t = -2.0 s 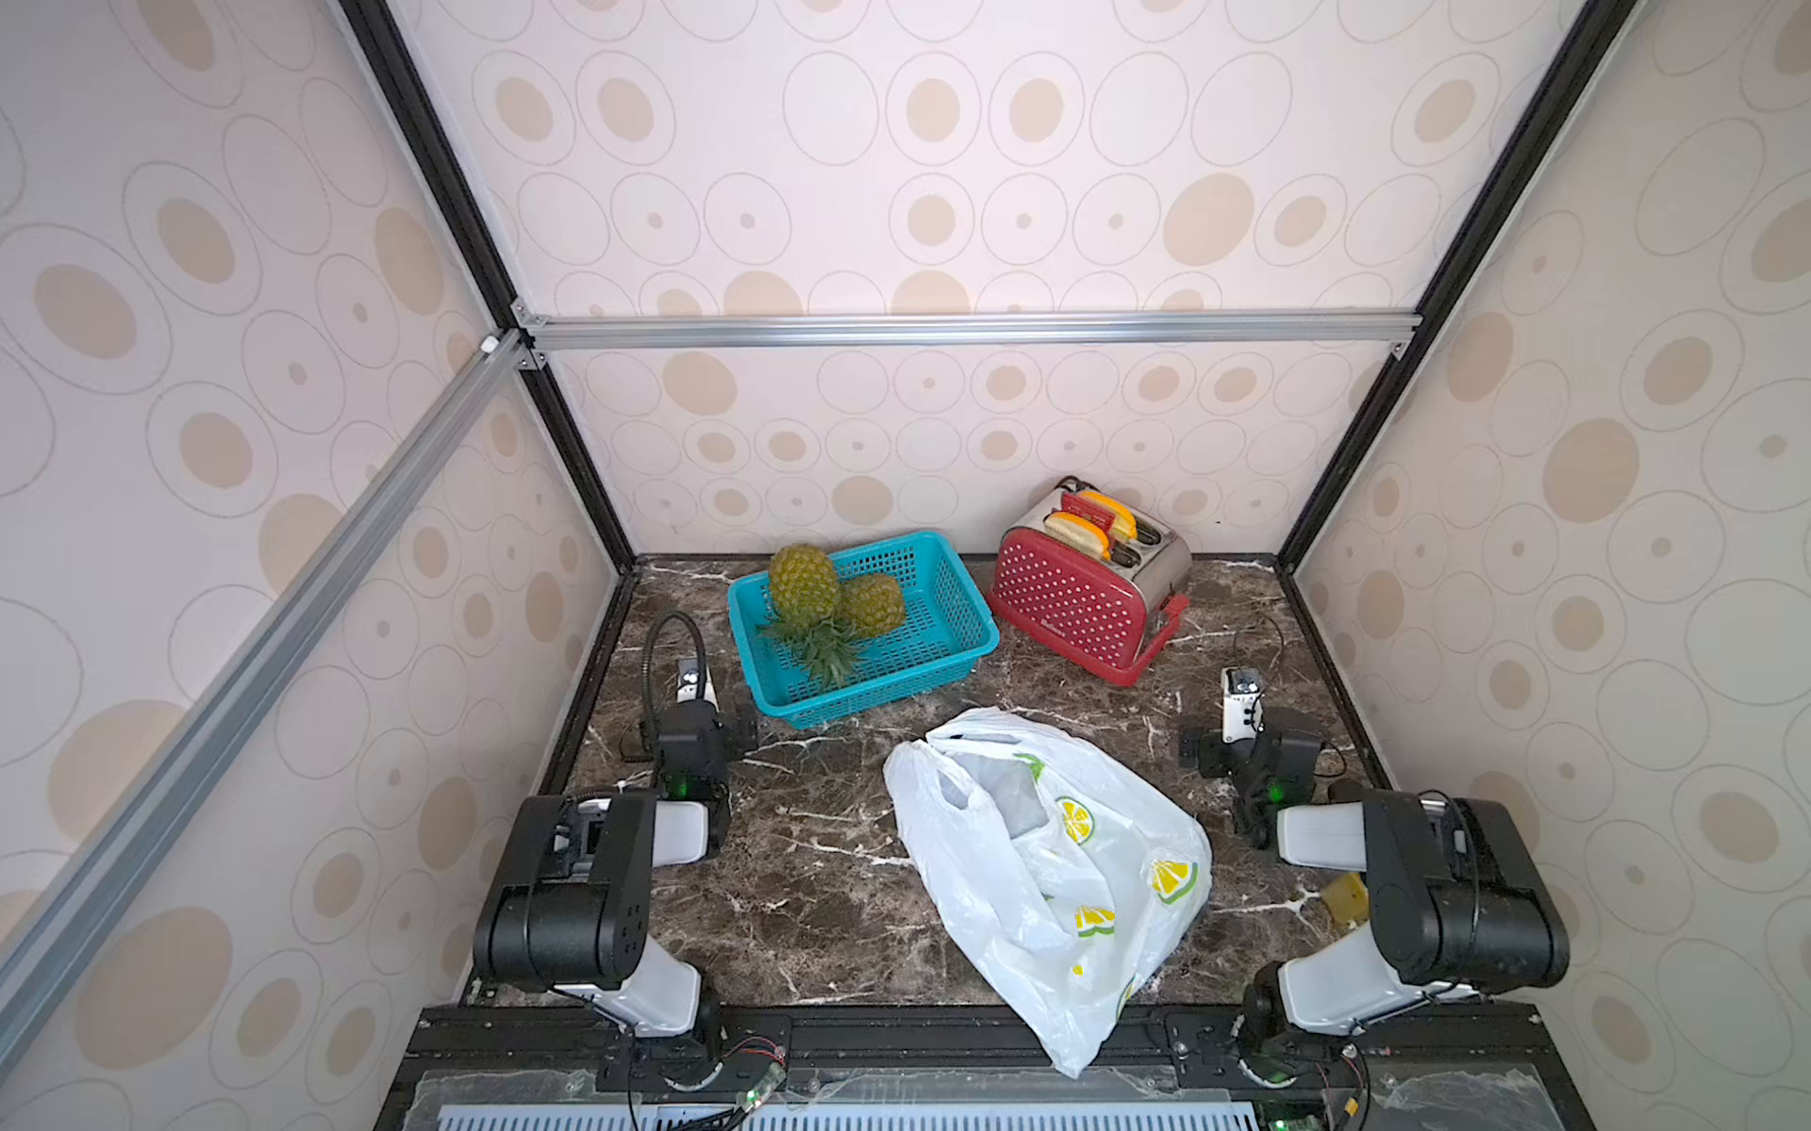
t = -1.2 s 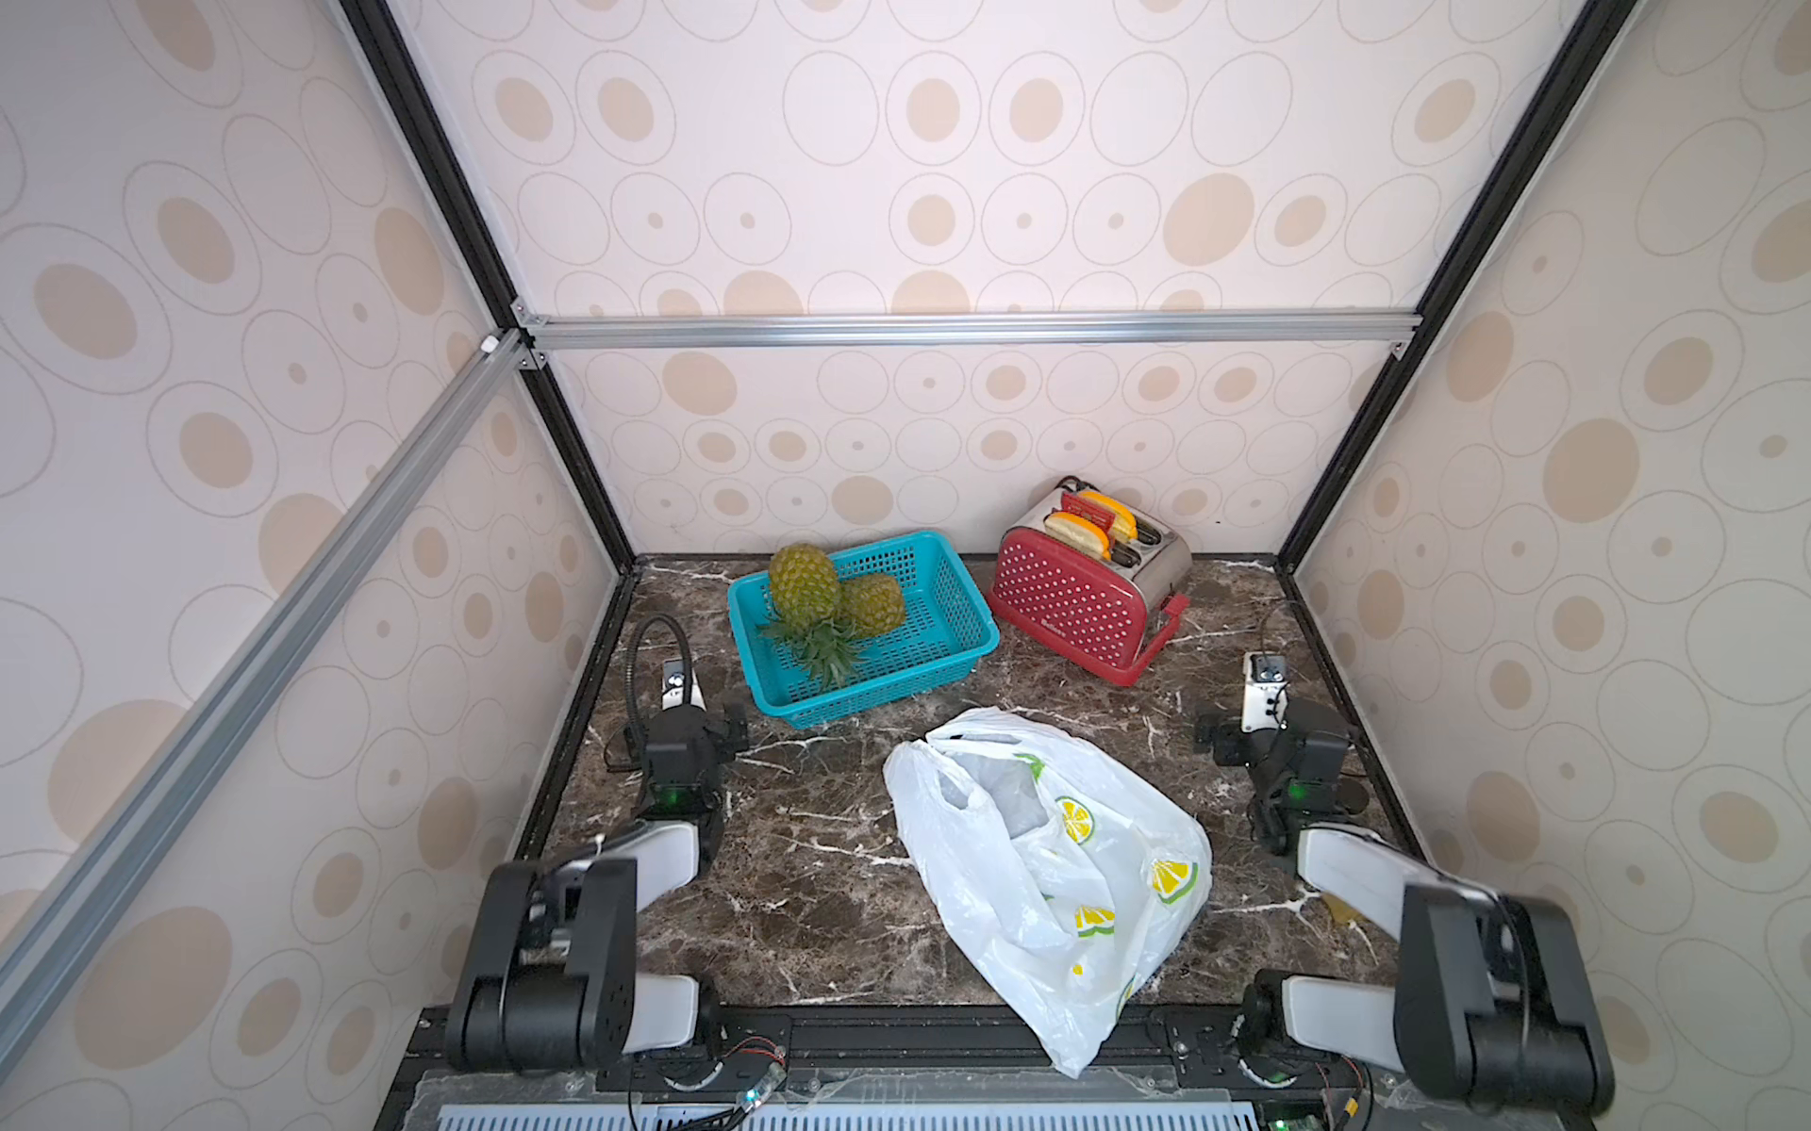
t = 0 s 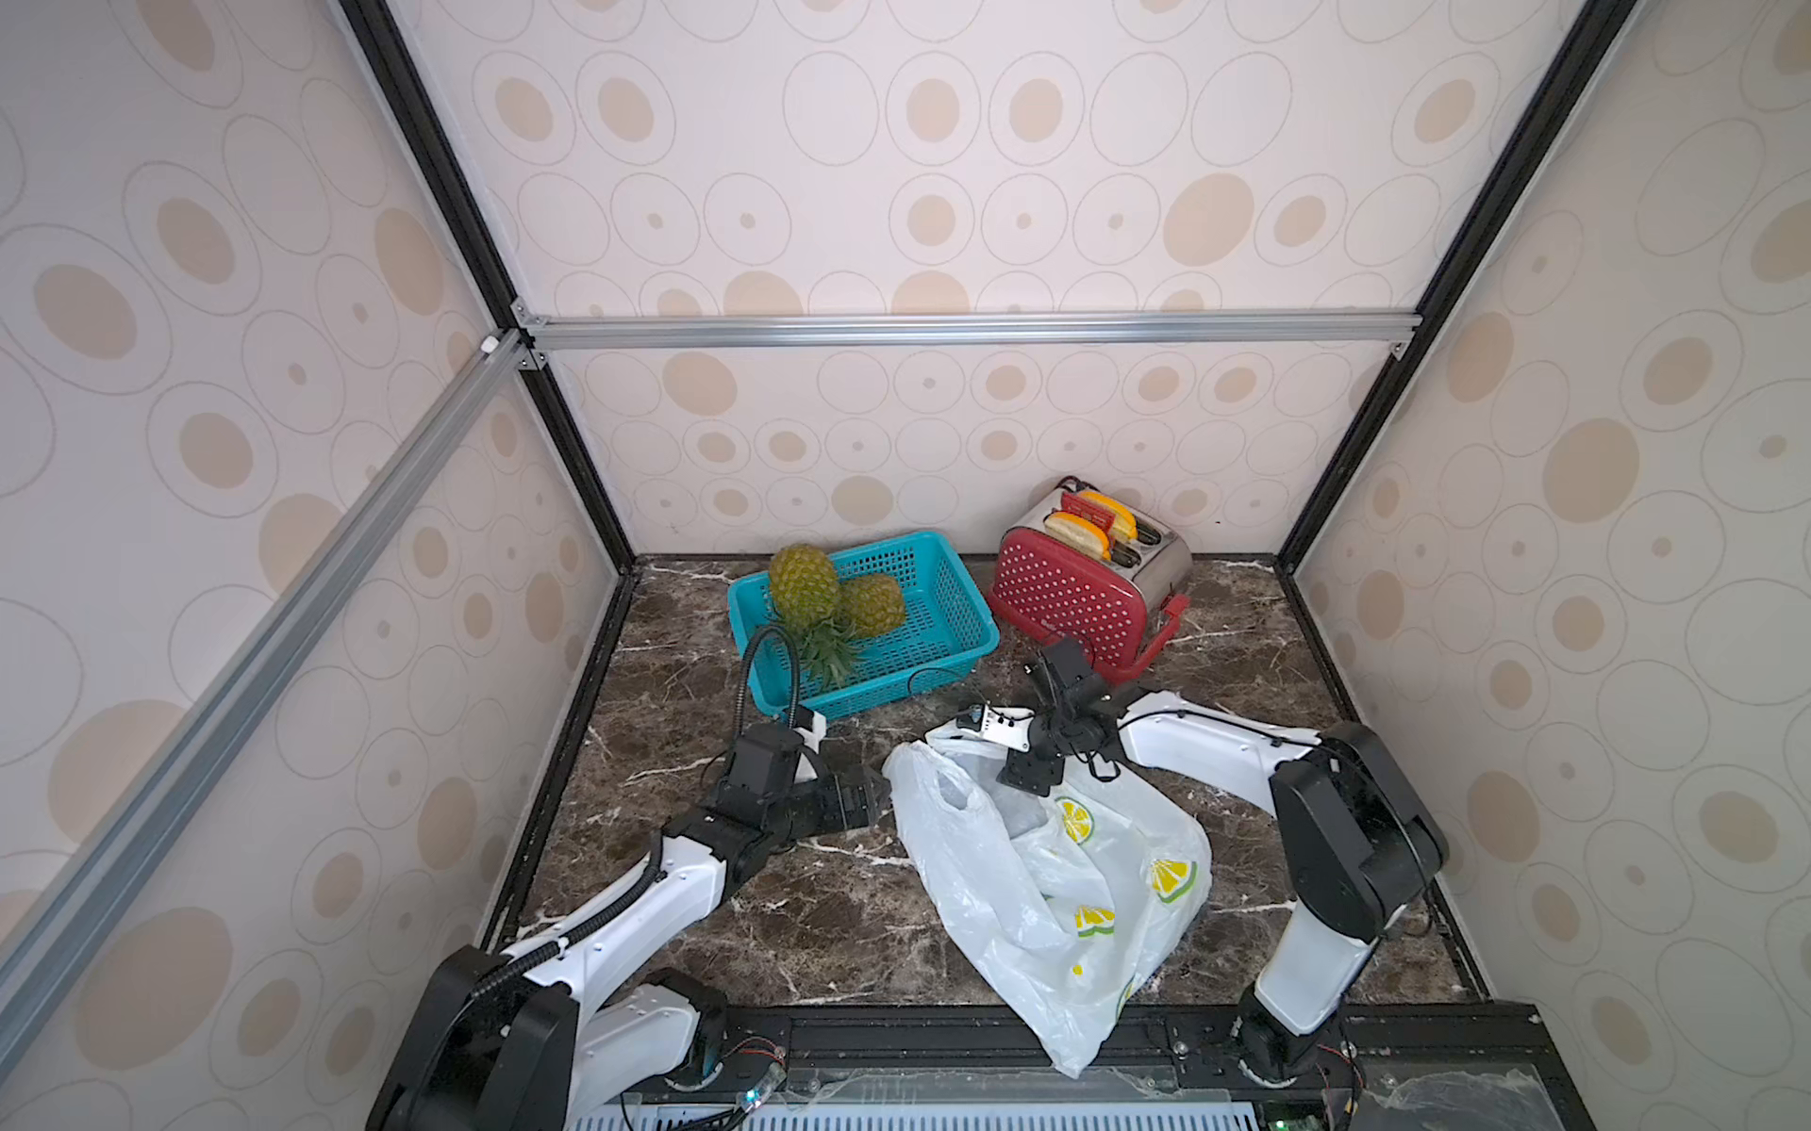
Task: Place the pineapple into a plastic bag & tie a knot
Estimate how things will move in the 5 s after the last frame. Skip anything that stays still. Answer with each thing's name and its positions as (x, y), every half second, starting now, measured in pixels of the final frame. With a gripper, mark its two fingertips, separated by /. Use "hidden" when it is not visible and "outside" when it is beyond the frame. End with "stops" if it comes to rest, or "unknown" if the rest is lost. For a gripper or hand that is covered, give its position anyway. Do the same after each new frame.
white plastic bag with lemon print: (1050, 868) (1041, 868) (1050, 840) (1046, 822) (1055, 822) (1060, 826) (1058, 823) (1062, 812) (1064, 794) (1052, 785) (1040, 786)
left gripper: (872, 789)/(886, 817) (897, 789)/(905, 809) (891, 778)/(897, 792) (897, 757)/(903, 772) (914, 751)/(920, 765) (923, 748)/(929, 763) (908, 748)/(922, 769) (874, 757)/(896, 788) (878, 747)/(897, 778) (913, 740)/(928, 774) (924, 747)/(935, 777)
right gripper: (996, 778)/(1013, 752) (999, 761)/(1010, 749) (1038, 704)/(1050, 696) (1067, 672)/(1078, 661) (1058, 706)/(1106, 713) (1030, 751)/(1093, 769) (1022, 763)/(1075, 779) (1040, 754)/(1072, 758) (1061, 741)/(1068, 729) stops

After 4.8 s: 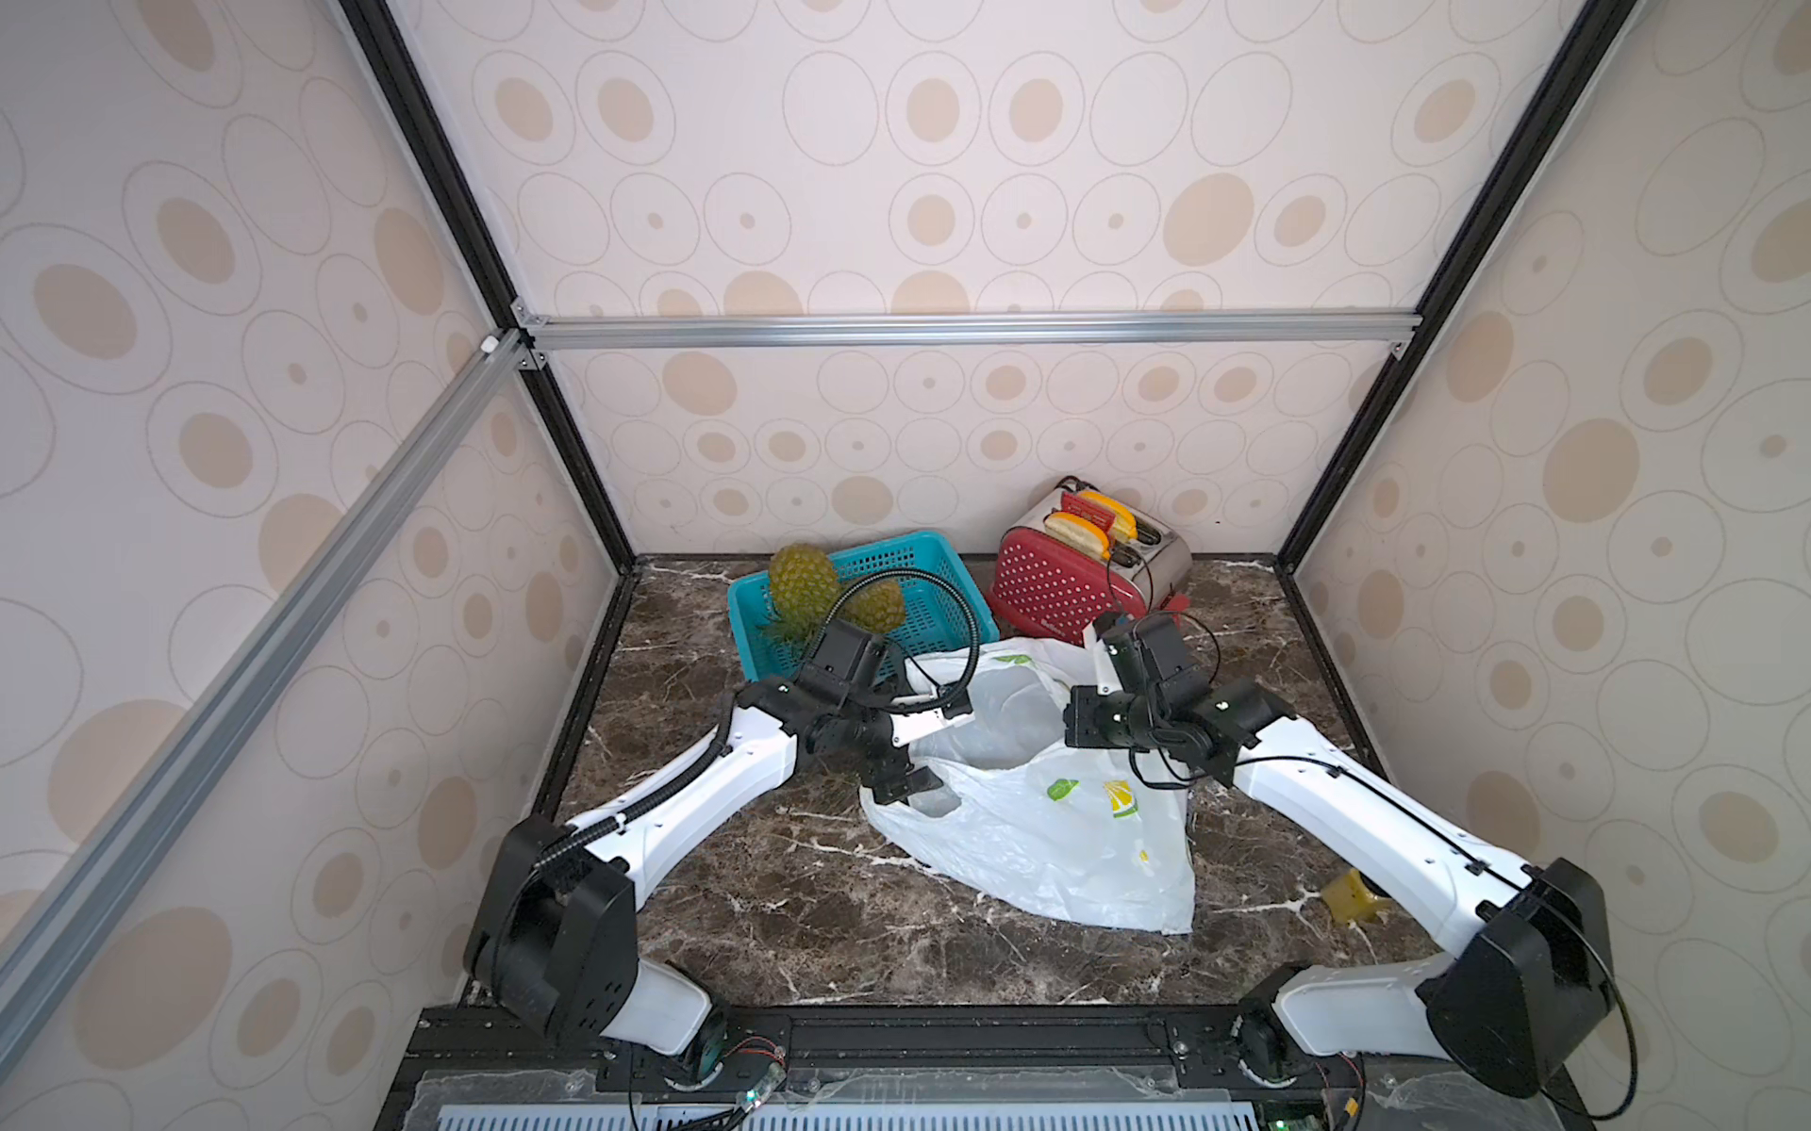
left gripper: (923, 752)/(934, 789) (925, 742)/(936, 762) (944, 749)/(950, 763) (947, 753)/(952, 767) (949, 777)/(955, 791) (920, 808)/(933, 830) (850, 745)/(883, 768) (815, 657)/(866, 651) (814, 661)/(864, 652) (813, 655)/(852, 649) (811, 650)/(836, 647)
right gripper: (1064, 732)/(1070, 721) (1067, 732)/(1072, 721) (1035, 716)/(1046, 703) (1021, 727)/(1039, 724) (1022, 725)/(1039, 725) (1046, 711)/(1054, 700) (1055, 724)/(1063, 713) (1047, 723)/(1055, 712) stops

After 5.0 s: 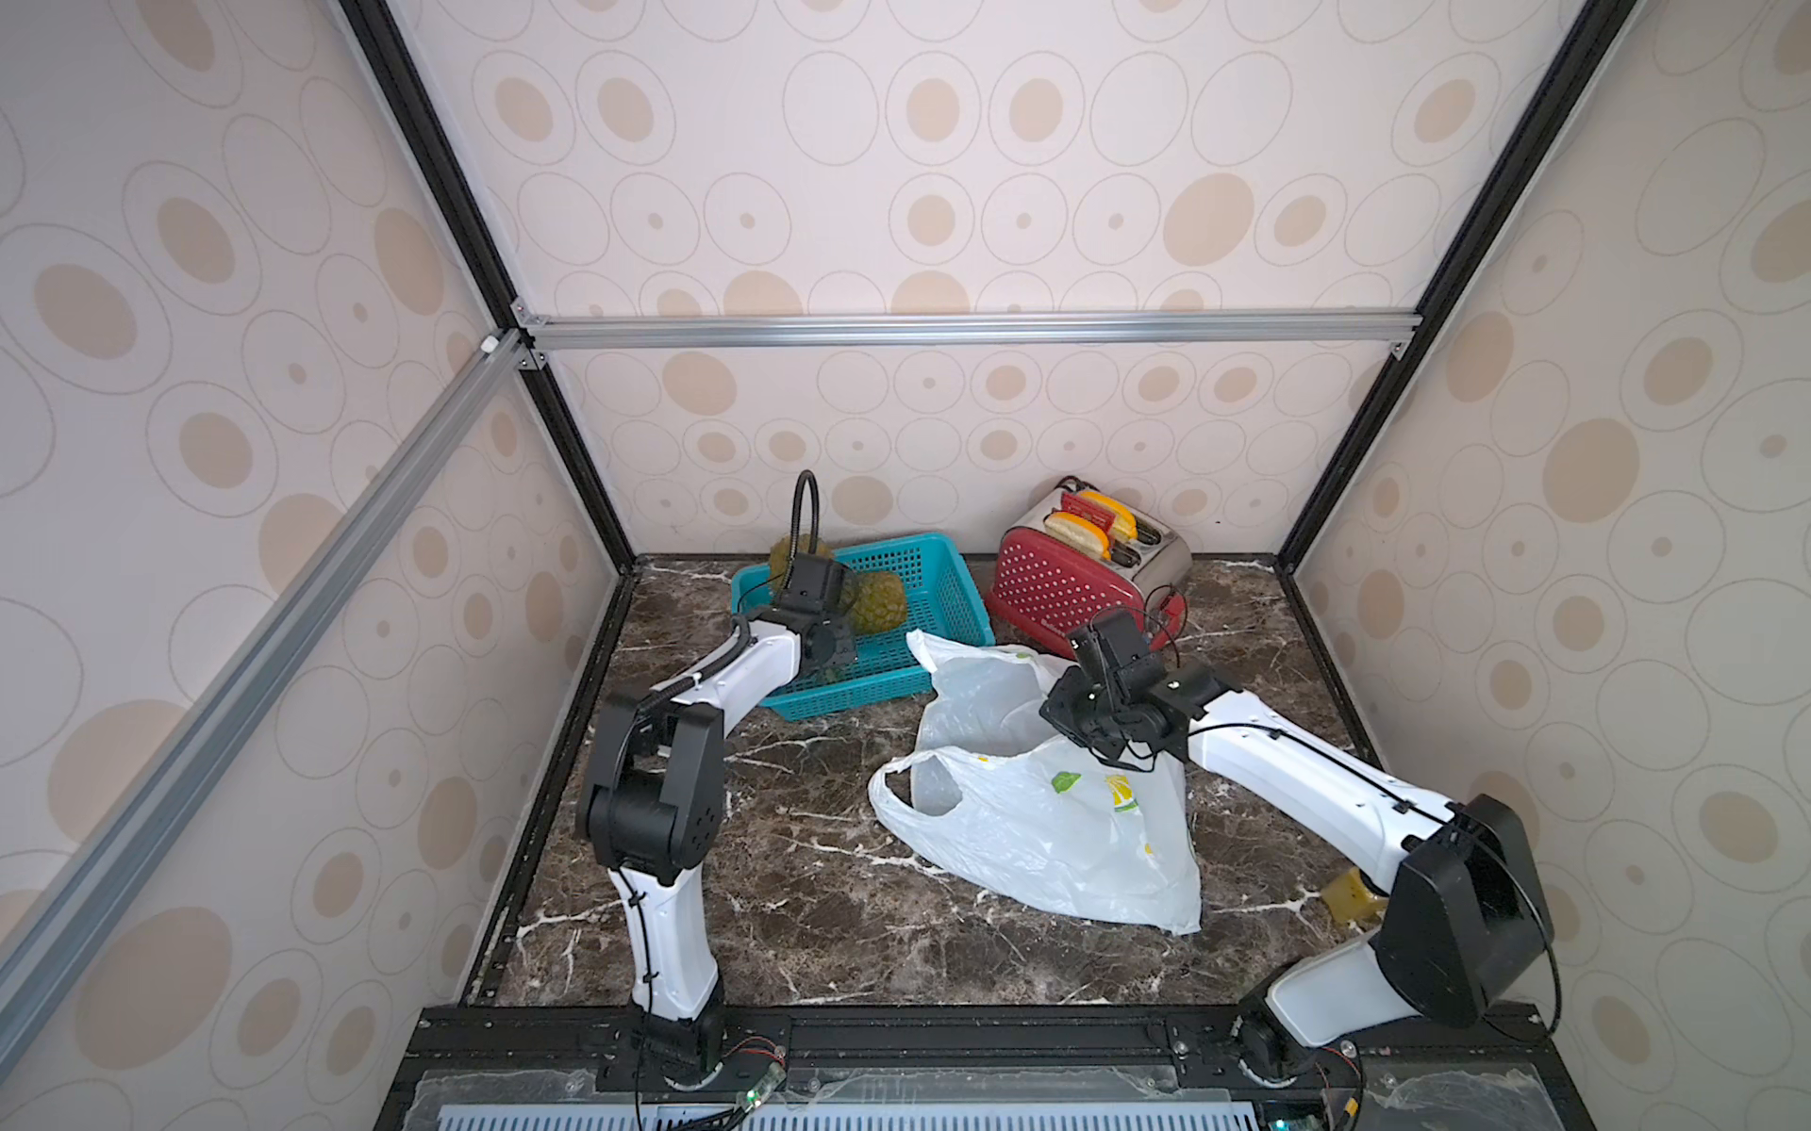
pineapple: (809, 602) (803, 617) (871, 701) (898, 733) (906, 715) (921, 710) (925, 766) (947, 778) (959, 771) stops
left gripper: (809, 650)/(835, 647) (780, 667)/(803, 675) (828, 724)/(841, 741) (852, 742)/(862, 762) (858, 726)/(870, 748) (872, 726)/(884, 746) (877, 776)/(886, 795) (914, 790)/(927, 808) (930, 787)/(947, 805) stops
right gripper: (1038, 715)/(1047, 704) (1034, 717)/(1043, 706) (1027, 720)/(1036, 709) (1011, 721)/(1020, 710) (1000, 728)/(1008, 717) (1001, 734)/(1010, 723) (987, 711)/(995, 699) (991, 705)/(1000, 694) (999, 709)/(1008, 697) (1004, 731)/(1012, 720) (1001, 739)/(1009, 728)

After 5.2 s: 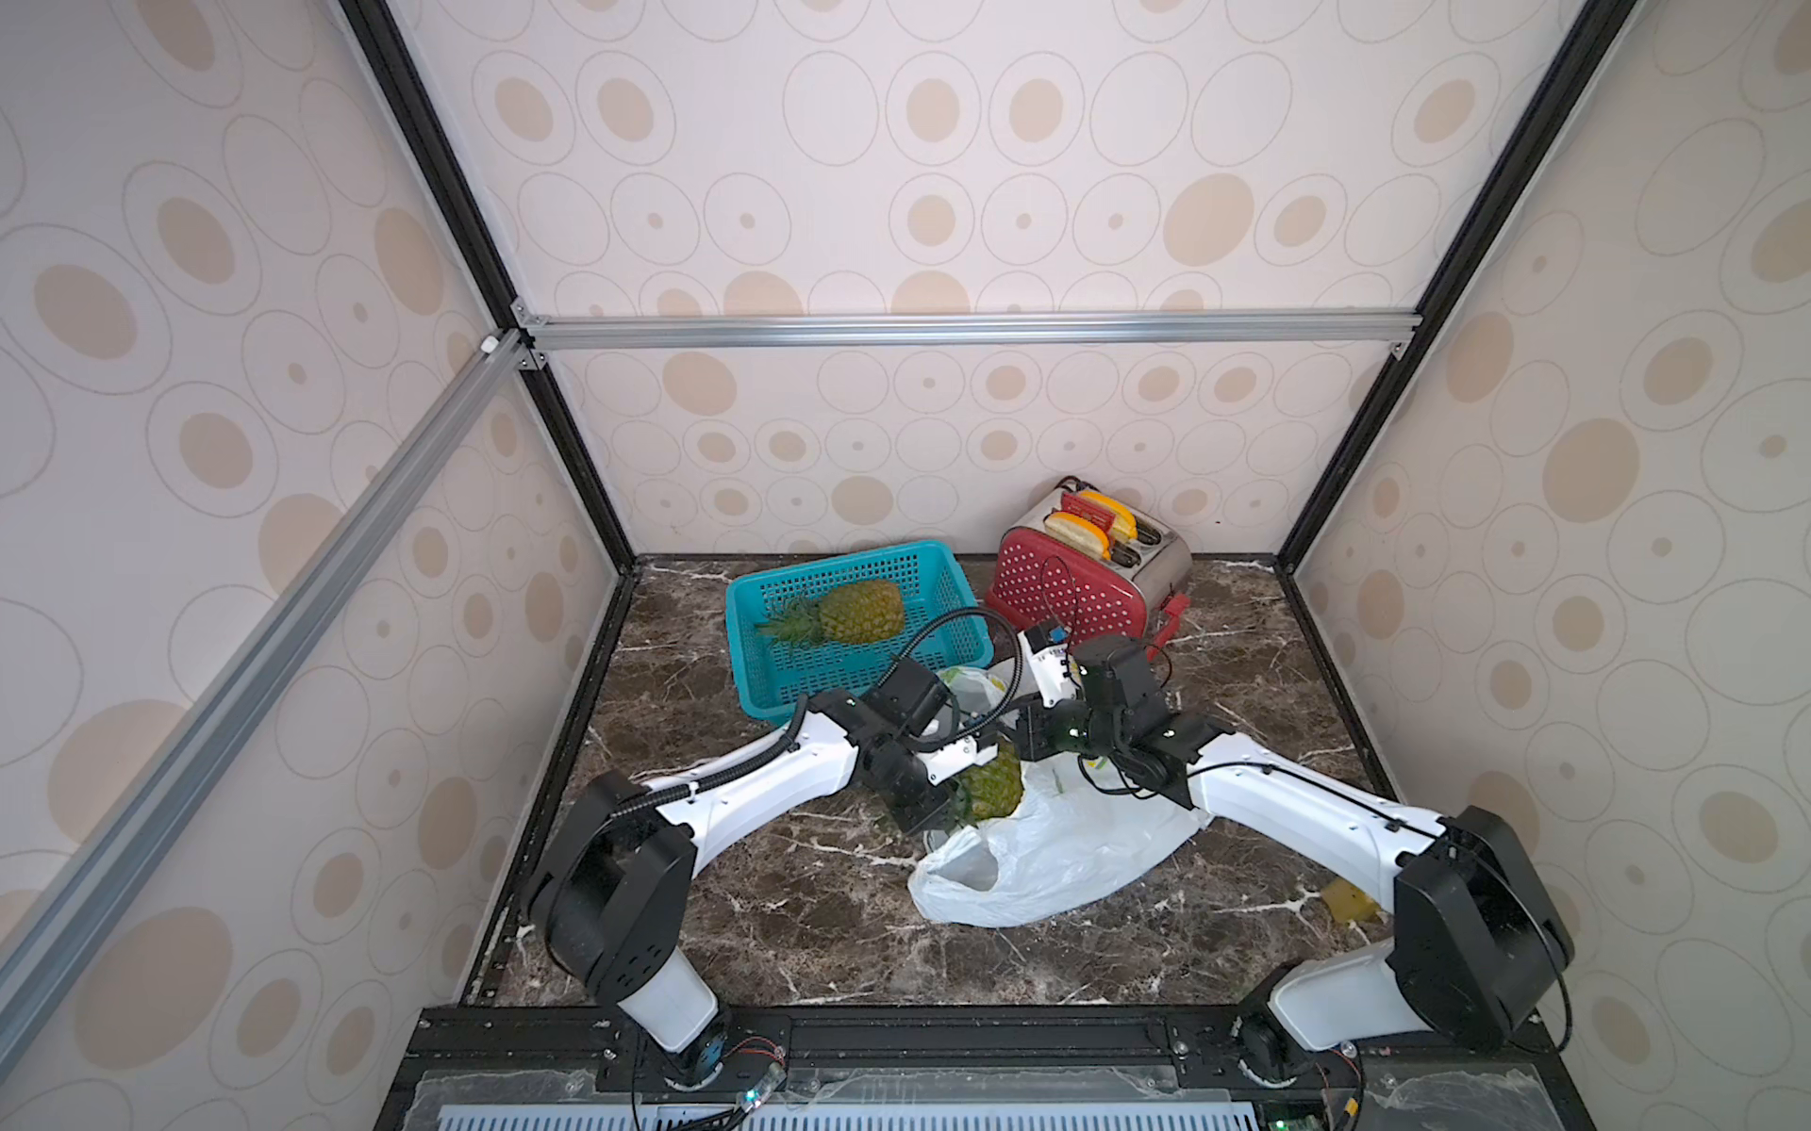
pineapple: (965, 789) (967, 811) (967, 817) (965, 813) (965, 806) (952, 811) (967, 801) (982, 786) (1008, 803) (1013, 836) (1013, 846)
left gripper: (931, 800)/(948, 817) (913, 816)/(932, 842) (900, 824)/(922, 860) (916, 828)/(936, 859) (911, 823)/(929, 852) (890, 823)/(907, 854) (912, 812)/(929, 841) (939, 805)/(956, 825) (954, 815)/(971, 837) (900, 762)/(921, 793) (824, 701)/(864, 715)

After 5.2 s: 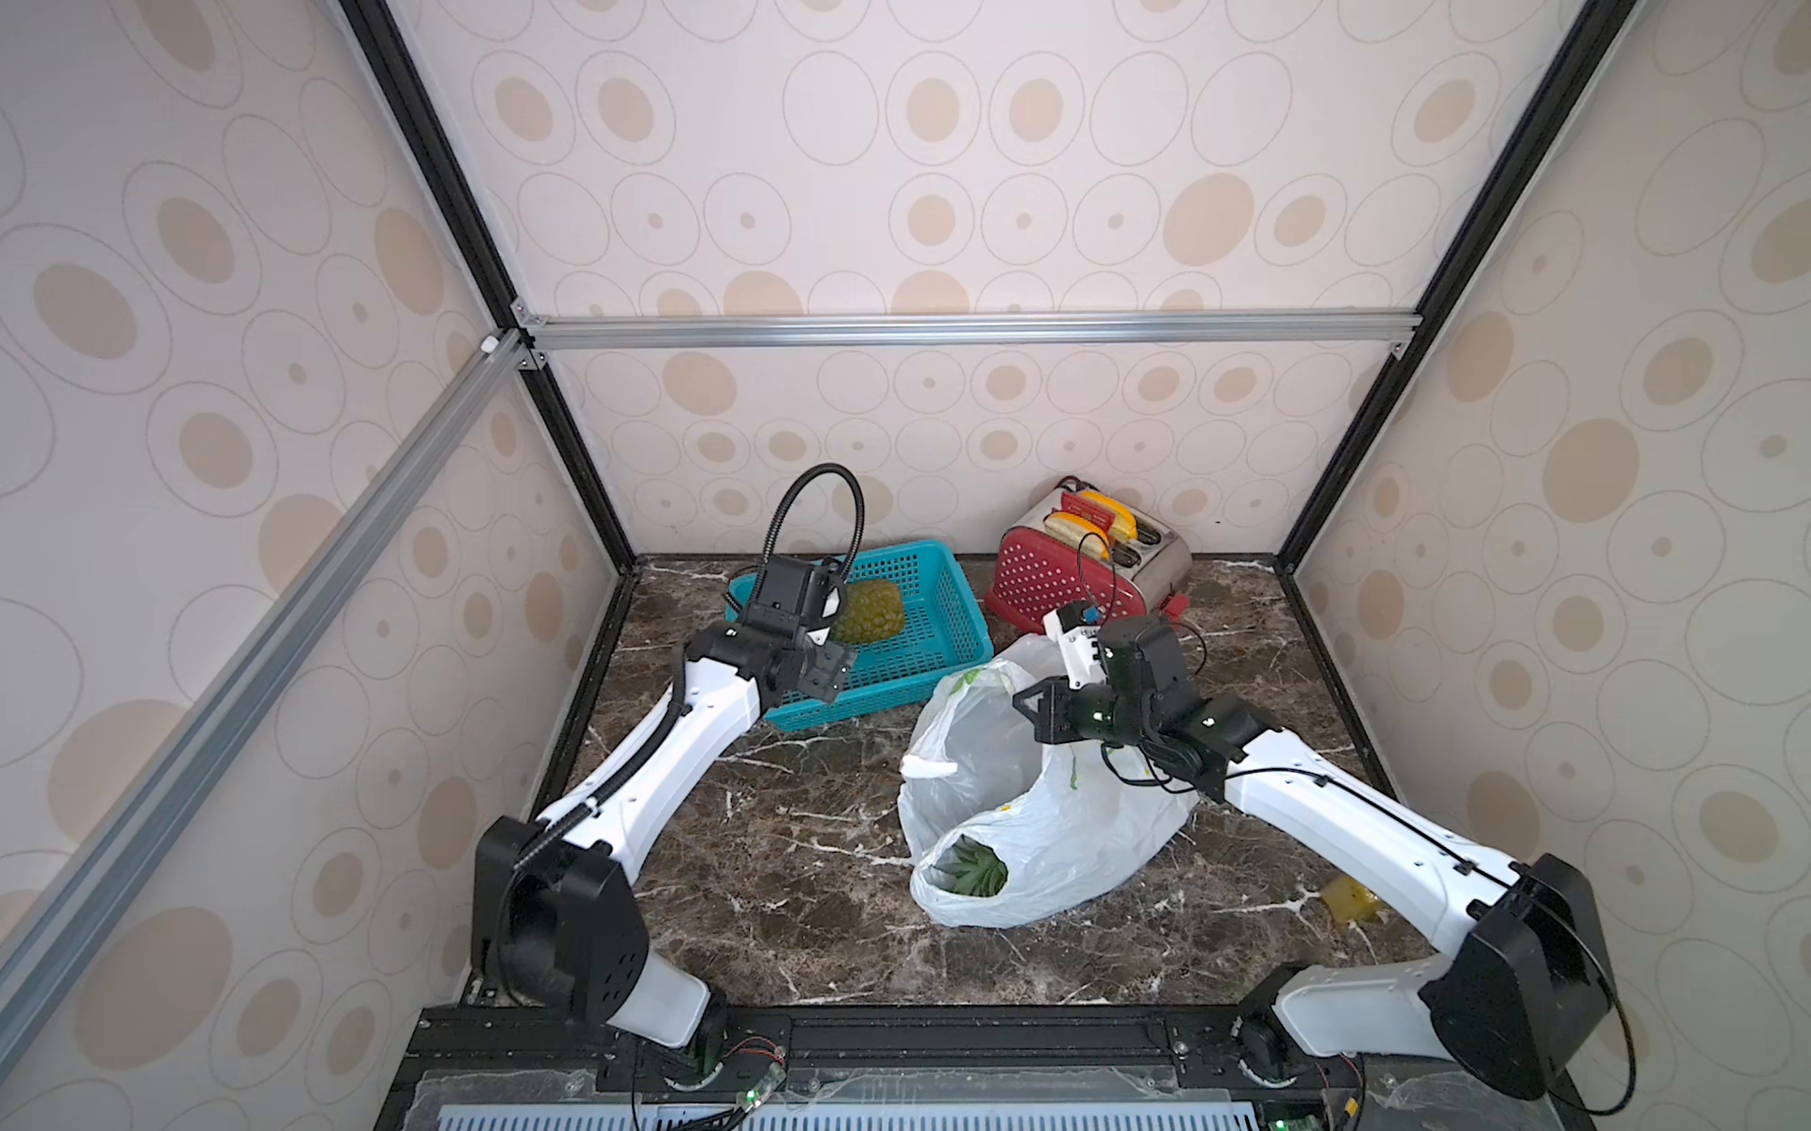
pineapple: (838, 616) (838, 616) (838, 616) (838, 611) (834, 584) (866, 617) (923, 698) (968, 766) (944, 783) (919, 797) (939, 789)
left gripper: (792, 679)/(843, 679) (794, 642)/(827, 671) (793, 623)/(815, 659) (796, 619)/(809, 643) (791, 599)/(800, 616) (817, 634)/(827, 652) (868, 715)/(880, 736) (908, 782)/(923, 805) (889, 796)/(903, 817) (871, 809)/(885, 828) (901, 802)/(917, 820)

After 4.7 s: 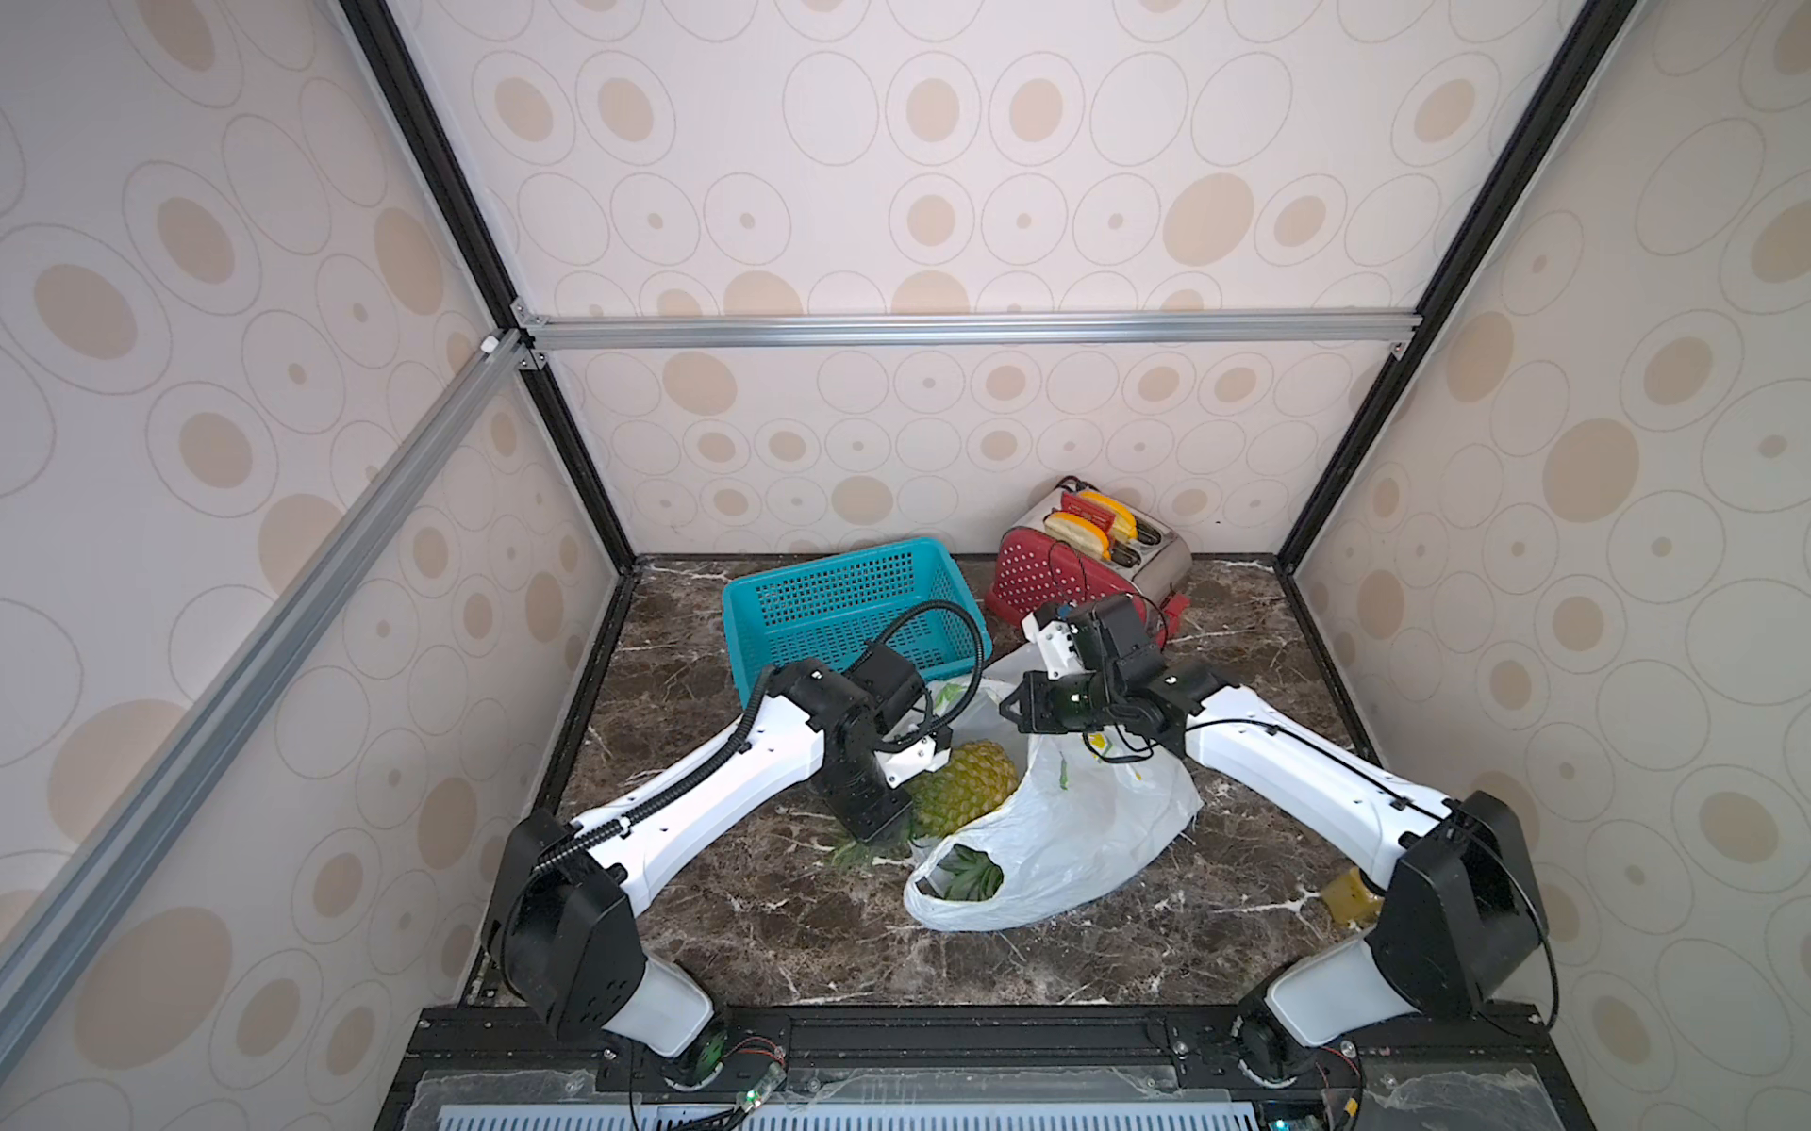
pineapple: (934, 797) (942, 783) (971, 753) (1003, 742) (1012, 741) stops
left gripper: (886, 809)/(900, 828) (911, 797)/(928, 814) (942, 762)/(959, 779) (961, 755)/(981, 779) (915, 769)/(939, 796) (923, 754)/(944, 784) (930, 738)/(955, 758) (920, 740)/(931, 749) (934, 739)/(945, 747) stops
right gripper: (999, 713)/(1007, 701) (982, 704)/(990, 693) (996, 709)/(1005, 697) (997, 721)/(1005, 710) (998, 724)/(1007, 713) (999, 724)/(1007, 713) (999, 724)/(1007, 713) (999, 754)/(1006, 735) (968, 874)/(969, 834) (948, 925)/(950, 886) (949, 890)/(953, 866)

